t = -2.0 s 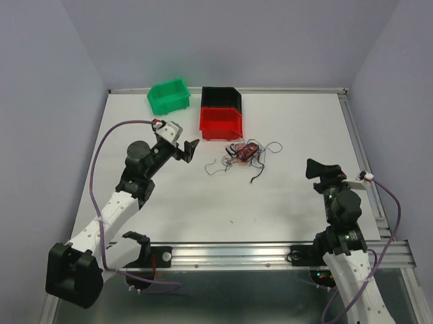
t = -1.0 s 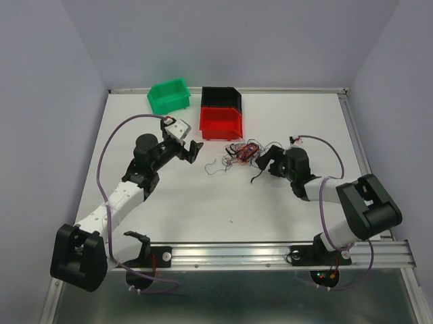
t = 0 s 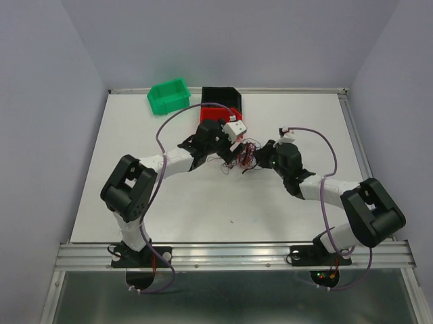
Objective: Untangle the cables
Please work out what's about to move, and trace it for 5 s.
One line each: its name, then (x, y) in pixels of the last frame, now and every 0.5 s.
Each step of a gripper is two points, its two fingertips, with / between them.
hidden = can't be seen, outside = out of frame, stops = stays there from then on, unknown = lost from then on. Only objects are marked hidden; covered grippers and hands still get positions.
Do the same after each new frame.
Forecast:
tangle of red, black and blue cables: (242, 155) (244, 155) (250, 154) (245, 149) (232, 158) (229, 168) (221, 168) (227, 173) (231, 176) (235, 179) (221, 147)
thin dark grey wire: (234, 161) (235, 161) (241, 159) (235, 161) (235, 167) (232, 172) (223, 173) (228, 179) (232, 182) (235, 185) (224, 152)
long thin blue wire: (243, 156) (246, 156) (254, 156) (248, 152) (238, 161) (227, 170) (219, 174) (231, 179) (235, 182) (239, 186) (226, 150)
robot's left gripper: (227, 136)/(239, 153) (238, 143)/(246, 155) (223, 136)/(223, 136) (208, 122)/(208, 122) (195, 116)/(195, 116) (221, 140)/(221, 140) (220, 141)/(220, 141) (199, 120)/(219, 135) (223, 141)/(231, 163) (232, 162)/(235, 174) (204, 130)/(204, 130)
robot's right gripper: (254, 151)/(255, 151) (256, 154)/(257, 154) (281, 152)/(282, 153) (290, 158)/(291, 158) (291, 165)/(299, 170) (249, 176)/(262, 172) (228, 165)/(229, 165) (239, 162)/(239, 162) (243, 164)/(243, 164) (246, 164)/(246, 164) (284, 159)/(284, 159)

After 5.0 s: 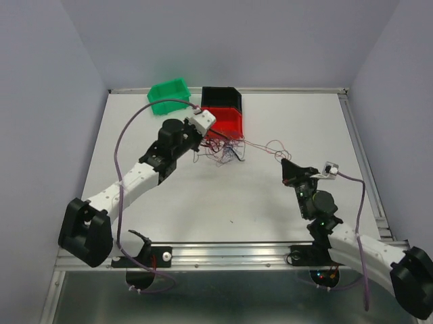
tangle of red, black and blue cables: (221, 147) (204, 141) (230, 169) (230, 177) (229, 169) (213, 150) (205, 154) (216, 158) (206, 151) stops
thin dark grey wire: (224, 152) (204, 148) (233, 179) (231, 192) (240, 185) (266, 176) (258, 188) (252, 189) (252, 189) (252, 189) hidden
long thin blue wire: (226, 150) (206, 143) (233, 175) (231, 183) (230, 173) (216, 149) (204, 155) (219, 163) (205, 152) stops
robot's left gripper: (204, 130)/(204, 130) (187, 120)/(187, 120) (222, 148)/(222, 148) (227, 155)/(227, 155) (212, 138)/(212, 138) (201, 135)/(201, 135) (196, 130)/(196, 130) (202, 133)/(203, 133) (198, 130)/(198, 130) (195, 128)/(196, 128) (194, 127)/(195, 128)
robot's right gripper: (285, 159)/(285, 159) (302, 168)/(306, 170) (245, 178)/(257, 170) (228, 186)/(234, 176) (252, 168)/(252, 168) (287, 163)/(287, 163) (287, 167)/(298, 171) (242, 170)/(260, 166) (230, 181)/(251, 177) (250, 187)/(258, 186) (236, 144)/(236, 144)

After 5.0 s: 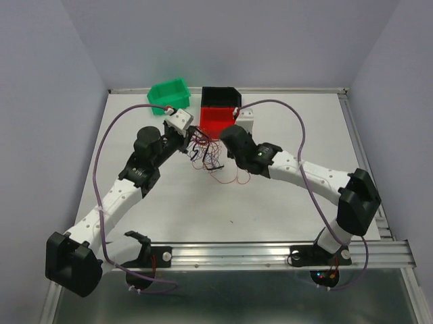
tangle of red, black and blue cables: (206, 151) (187, 143) (189, 148) (189, 148) (192, 151) (196, 154) (200, 157) (194, 141) (184, 136) (176, 136) (178, 144)
long thin blue wire: (205, 152) (187, 144) (189, 150) (189, 151) (192, 152) (195, 154) (199, 157) (205, 137) (231, 130) (247, 137) (251, 143)
robot's left gripper: (194, 127)/(195, 128) (172, 122)/(173, 122) (174, 125)/(174, 125) (174, 125)/(175, 126) (175, 126)/(176, 126) (179, 127)/(180, 128) (192, 135)/(193, 136) (165, 122)/(166, 122) (158, 119)/(160, 119) (130, 115)/(148, 113) (128, 111)/(154, 113)
robot's right gripper: (236, 144)/(236, 144) (227, 101)/(227, 101) (217, 106)/(217, 106) (210, 116)/(223, 116) (210, 111)/(224, 110) (208, 147)/(219, 137) (206, 146)/(208, 142) (234, 128)/(234, 128) (302, 133)/(302, 133) (331, 147)/(331, 147) (326, 146)/(326, 146)

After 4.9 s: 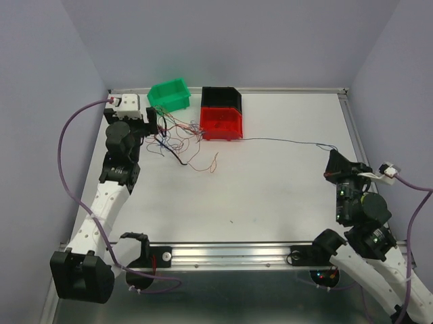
tangle of red, black and blue cables: (176, 138) (186, 167) (187, 171) (194, 170) (207, 172) (206, 167) (204, 166) (206, 174) (206, 179) (208, 181) (210, 180)
long thin blue wire: (252, 139) (250, 160) (254, 161) (256, 147) (294, 114) (318, 100) (288, 137) (256, 165) (252, 169) (253, 171) (254, 174)
robot's left gripper: (125, 113)/(150, 112) (161, 118)/(182, 130) (227, 149)/(233, 172) (243, 151)/(247, 159) (237, 151)/(238, 153) (224, 145)/(225, 147) (222, 140)/(222, 140) (228, 156)/(228, 156) (231, 165)/(231, 165) (233, 170)/(233, 170) (238, 167)/(238, 167)
robot's right gripper: (332, 148)/(332, 148) (294, 145)/(294, 145) (279, 143)/(279, 143) (285, 134)/(285, 134) (347, 73)/(347, 73) (419, 34)/(419, 34) (330, 97)/(330, 97) (267, 150)/(287, 148) (236, 170)/(248, 156) (238, 159)/(238, 159) (250, 156)/(250, 156)

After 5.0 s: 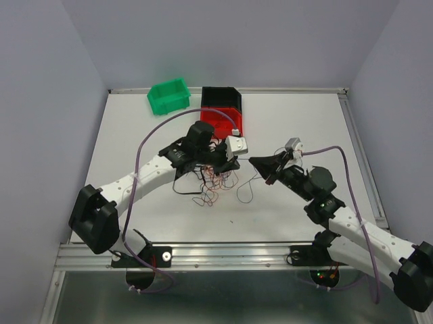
long thin blue wire: (254, 174) (265, 162) (282, 152) (282, 154) (280, 158) (280, 158) (279, 157) (280, 156) (275, 150) (253, 102) (235, 93)
robot's left gripper: (238, 167)/(238, 167) (234, 163)/(235, 166) (224, 163)/(226, 166) (217, 142)/(225, 154) (216, 141)/(224, 153) (216, 148)/(224, 160) (217, 150)/(225, 161) (217, 150)/(225, 161) (211, 139)/(220, 151) (178, 115)/(192, 123) (174, 116)/(188, 123)
robot's right gripper: (250, 156)/(250, 156) (281, 134)/(281, 134) (352, 109)/(352, 109) (321, 109)/(321, 109) (300, 130)/(300, 130) (292, 136)/(312, 144) (279, 153)/(298, 159) (273, 148)/(292, 153) (280, 148)/(280, 148) (256, 92)/(256, 92) (238, 65)/(238, 65)

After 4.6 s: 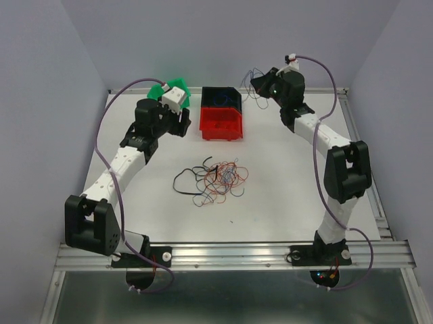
thin dark grey wire: (221, 126) (221, 126) (221, 126) (221, 126) (221, 126) (221, 126) (219, 129) (220, 136) (225, 141) (227, 146) (227, 146)
long thin blue wire: (248, 90) (233, 94) (217, 98) (213, 97) (219, 86) (230, 92) (252, 92) (268, 93) (264, 103) (257, 114) (248, 122)
red plastic bin: (221, 124) (221, 124) (221, 124) (221, 124) (221, 124) (221, 124) (219, 127) (220, 134) (225, 139) (228, 144) (227, 144)
black plastic bin: (221, 99) (221, 99) (221, 99) (221, 99) (221, 99) (221, 99) (225, 103) (233, 113) (241, 119) (245, 125) (243, 124)
robot's left gripper: (176, 114)/(190, 121) (174, 116)/(188, 123) (174, 116)/(188, 123) (174, 116)/(187, 123) (175, 118)/(188, 123) (189, 118)/(201, 123) (197, 121)/(207, 125) (201, 127)/(203, 127) (212, 133)/(214, 134) stops
robot's right gripper: (251, 80)/(251, 80) (234, 67)/(234, 67) (215, 84)/(215, 84) (221, 97)/(221, 97) (225, 81)/(225, 81) (237, 95)/(237, 95) (262, 82)/(262, 82) (284, 84)/(284, 84) (254, 97)/(254, 97) (271, 101)/(271, 101) (265, 108)/(265, 108)

